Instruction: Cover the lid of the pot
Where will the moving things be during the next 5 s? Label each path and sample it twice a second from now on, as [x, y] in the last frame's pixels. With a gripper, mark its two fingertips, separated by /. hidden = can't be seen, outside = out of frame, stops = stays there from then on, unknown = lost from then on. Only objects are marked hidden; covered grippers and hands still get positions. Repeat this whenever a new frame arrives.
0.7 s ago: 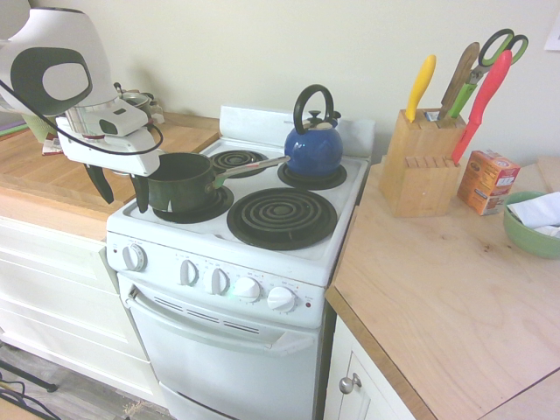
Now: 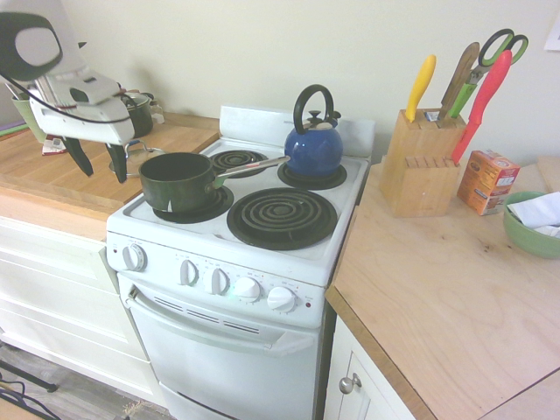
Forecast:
glass pot lid: [138, 162] [138, 162] [138, 162] [138, 162] [138, 162] [138, 162] [134, 162] [134, 147] [135, 127] [144, 124] [162, 141]
gripper: [119, 174]/[89, 169] [110, 146]/[90, 137] [126, 147]/[117, 138] [143, 152]/[136, 143] [132, 154]/[126, 146] [148, 154]/[145, 149] [142, 152]/[141, 151] [134, 146]/[134, 146] [134, 114]/[134, 114] [137, 106]/[137, 106] [173, 133]/[173, 133]

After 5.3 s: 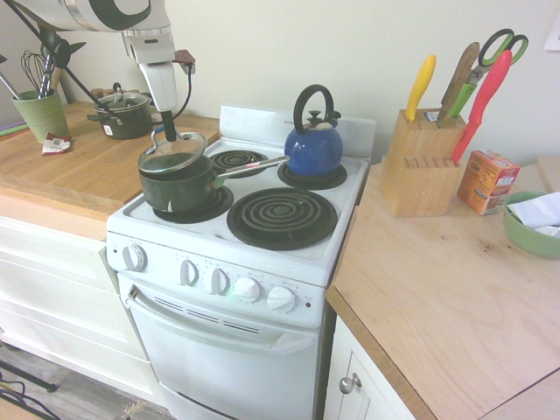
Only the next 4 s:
glass pot lid: [172, 151] [176, 157] [175, 155] [169, 147] [169, 149] [172, 153] [168, 158] [174, 163] [177, 162]
gripper: [173, 138]/[173, 138] [178, 143]/[178, 143] [172, 143]/[172, 143] [167, 129]/[167, 129] [166, 137]/[166, 137] [170, 139]/[170, 139] [165, 143]/[165, 143] [174, 154]/[174, 154] [189, 150]/[189, 150]

